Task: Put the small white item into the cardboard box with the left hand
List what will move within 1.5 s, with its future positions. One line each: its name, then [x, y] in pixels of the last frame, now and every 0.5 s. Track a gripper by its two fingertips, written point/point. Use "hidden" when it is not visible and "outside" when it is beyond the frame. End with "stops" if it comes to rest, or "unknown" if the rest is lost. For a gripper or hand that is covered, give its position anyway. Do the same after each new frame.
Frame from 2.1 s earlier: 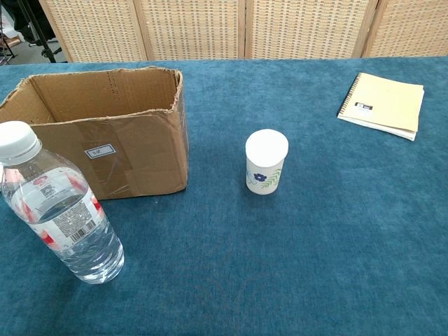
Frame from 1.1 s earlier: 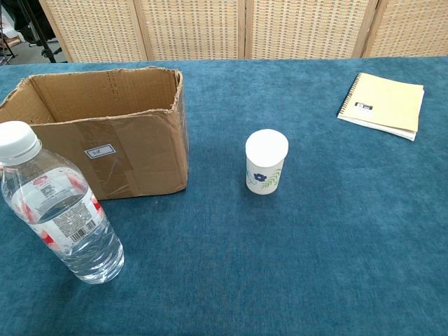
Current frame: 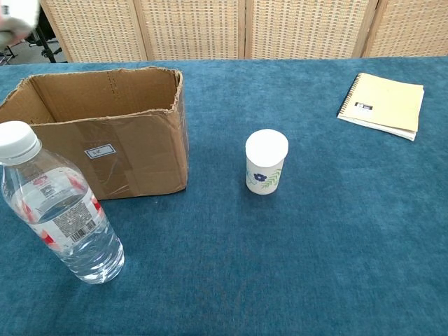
small white and pink tissue pack: [15, 13] [63, 39] hidden hidden
left gripper: [25, 27]/[18, 0] [68, 59]/[69, 22] [66, 72]/[64, 6] outside

